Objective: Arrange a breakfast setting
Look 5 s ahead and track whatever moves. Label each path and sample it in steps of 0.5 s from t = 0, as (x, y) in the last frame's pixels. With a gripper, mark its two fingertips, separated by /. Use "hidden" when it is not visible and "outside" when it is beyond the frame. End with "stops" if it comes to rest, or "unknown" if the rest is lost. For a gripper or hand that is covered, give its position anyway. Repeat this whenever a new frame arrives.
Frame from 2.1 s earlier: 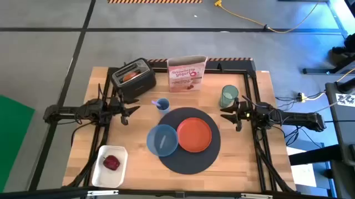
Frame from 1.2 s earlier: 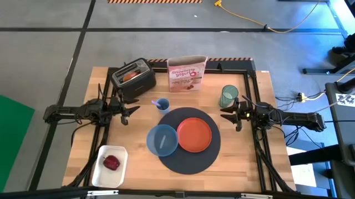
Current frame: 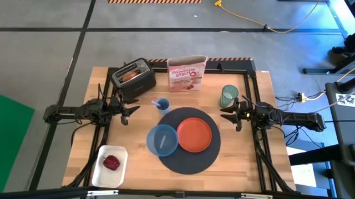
robot's left gripper: (139, 101)/(140, 107) (139, 101)/(140, 107) (139, 101)/(140, 107) (138, 99)/(139, 105) (138, 99)/(139, 105) (137, 95)/(138, 101) (144, 88)/(147, 94) (143, 74)/(148, 82) (155, 67)/(159, 76) (167, 62)/(171, 71) (174, 62)/(176, 71)
robot's right gripper: (220, 115)/(220, 111) (220, 115)/(220, 111) (220, 115)/(220, 111) (221, 115)/(220, 110) (223, 99)/(226, 96) (226, 96)/(229, 92) (224, 99)/(227, 91) (226, 94)/(231, 85) (226, 94)/(230, 85) (222, 94)/(227, 86) (219, 95)/(225, 87)

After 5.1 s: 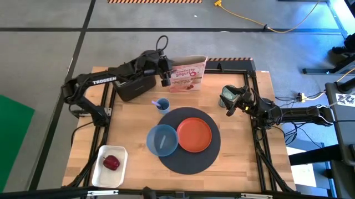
pink strawberry yogurt cereal bag: (186, 74) (185, 68) (183, 67) (182, 84) (182, 92) (181, 92) (180, 91) (203, 77) (203, 83) (203, 88) (204, 93)
robot's left gripper: (175, 62)/(176, 70) (174, 70)/(174, 70) (172, 65)/(172, 65) (166, 80)/(166, 80) (167, 91)/(167, 91) (169, 87)/(168, 91) (168, 80)/(168, 87) (166, 83)/(166, 92) (178, 94)/(176, 103) (181, 92)/(180, 104) (184, 92)/(184, 103)
robot's right gripper: (220, 95)/(225, 87) (220, 95)/(225, 87) (219, 89)/(225, 79) (204, 96)/(209, 83) (192, 100)/(196, 86) (193, 98)/(195, 91) (195, 91)/(195, 90) (216, 79)/(216, 79) (219, 91)/(219, 91) (222, 91)/(222, 91) (217, 91)/(217, 91)

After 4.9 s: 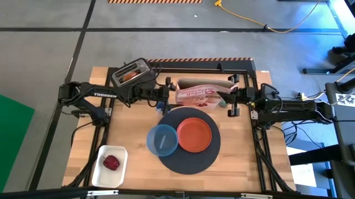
pink strawberry yogurt cereal bag: (204, 93) (204, 92) (199, 88) (182, 89) (166, 104) (149, 119) (146, 121) (140, 124) (145, 127) (150, 128) (152, 128)
robot's left gripper: (185, 92)/(184, 104) (184, 94)/(184, 100) (180, 87)/(180, 93) (161, 83)/(161, 90) (153, 91)/(153, 97) (130, 107)/(128, 113) (126, 109)/(123, 114) (123, 108)/(120, 114) (132, 111)/(128, 115) (136, 111)/(132, 115) (136, 112)/(132, 116)
robot's right gripper: (218, 91)/(218, 91) (216, 94)/(216, 91) (225, 98)/(225, 82) (232, 94)/(235, 79) (232, 94)/(234, 79) (231, 93)/(234, 78) (227, 92)/(230, 77) (224, 88)/(228, 75) (220, 88)/(225, 74) stops

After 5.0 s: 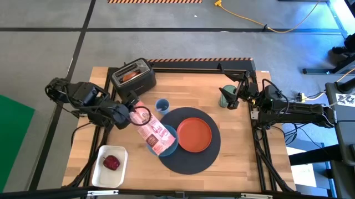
pink strawberry yogurt cereal bag: (152, 128) (153, 128) (147, 124) (143, 124) (144, 124) (145, 129) (147, 130) (147, 129) (148, 127) (149, 125) (150, 123)
robot's left gripper: (136, 112)/(132, 116) (136, 112)/(132, 116) (132, 109)/(128, 113) (129, 110)/(125, 114) (132, 110)/(127, 113) (133, 114)/(130, 115) (135, 115)/(133, 116) (137, 116)/(134, 116) (136, 118)/(134, 118) (138, 111)/(136, 112) (138, 109)/(136, 110)

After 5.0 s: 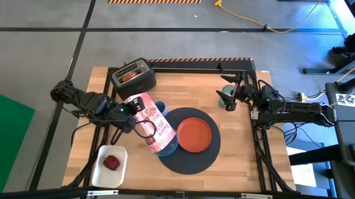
pink strawberry yogurt cereal bag: (150, 123) (151, 124) (150, 126) (152, 122) (153, 120) (151, 117) (147, 112) (146, 113) stops
small light blue cup: (160, 109) (160, 109) (155, 114) (153, 115) (153, 115) (153, 115) (153, 115) (153, 115) (154, 116) (156, 116) (164, 110)
robot's left gripper: (138, 109)/(136, 110) (136, 108)/(135, 109) (135, 112)/(133, 113) (136, 105)/(134, 106) (135, 107)/(134, 108) (132, 101)/(130, 102) (128, 99)/(127, 101) (128, 101)/(127, 102) (127, 101)/(126, 102) (127, 96)/(125, 101) (126, 93)/(123, 102)
robot's right gripper: (216, 90)/(220, 76) (209, 96)/(211, 81) (192, 113)/(192, 98) (180, 124)/(179, 109) (171, 126)/(170, 111) (177, 123)/(179, 107) (167, 125)/(169, 110) (157, 121)/(157, 116) (153, 118)/(153, 117) (154, 113)/(154, 113) (160, 112)/(160, 112)

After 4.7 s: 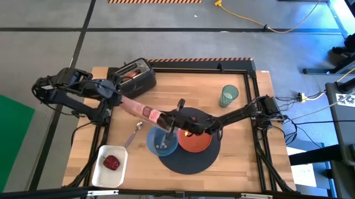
pink strawberry yogurt cereal bag: (145, 113) (145, 116) (147, 109) (149, 103) (152, 101) (153, 102) (152, 103) (151, 105) (149, 108) (147, 109) (145, 115)
small light blue cup: (158, 114) (168, 107) (173, 100) (178, 95) (180, 94) (179, 94) (177, 96) (175, 97) stops
robot's left gripper: (126, 94)/(123, 102) (126, 93)/(123, 102) (125, 93)/(124, 103) (122, 83)/(123, 93) (123, 90)/(122, 100) (131, 87)/(130, 105) (133, 94)/(131, 107) (133, 97)/(131, 104) (127, 96)/(126, 103) (124, 96)/(122, 103) (125, 100)/(122, 106)
robot's right gripper: (157, 112)/(157, 112) (160, 112)/(160, 112) (162, 108)/(162, 108) (166, 98)/(166, 98) (169, 96)/(169, 96) (169, 98)/(169, 98) (169, 98)/(169, 98) (168, 99)/(168, 99) (161, 116)/(164, 104) (163, 117)/(167, 105) (188, 108)/(197, 98)

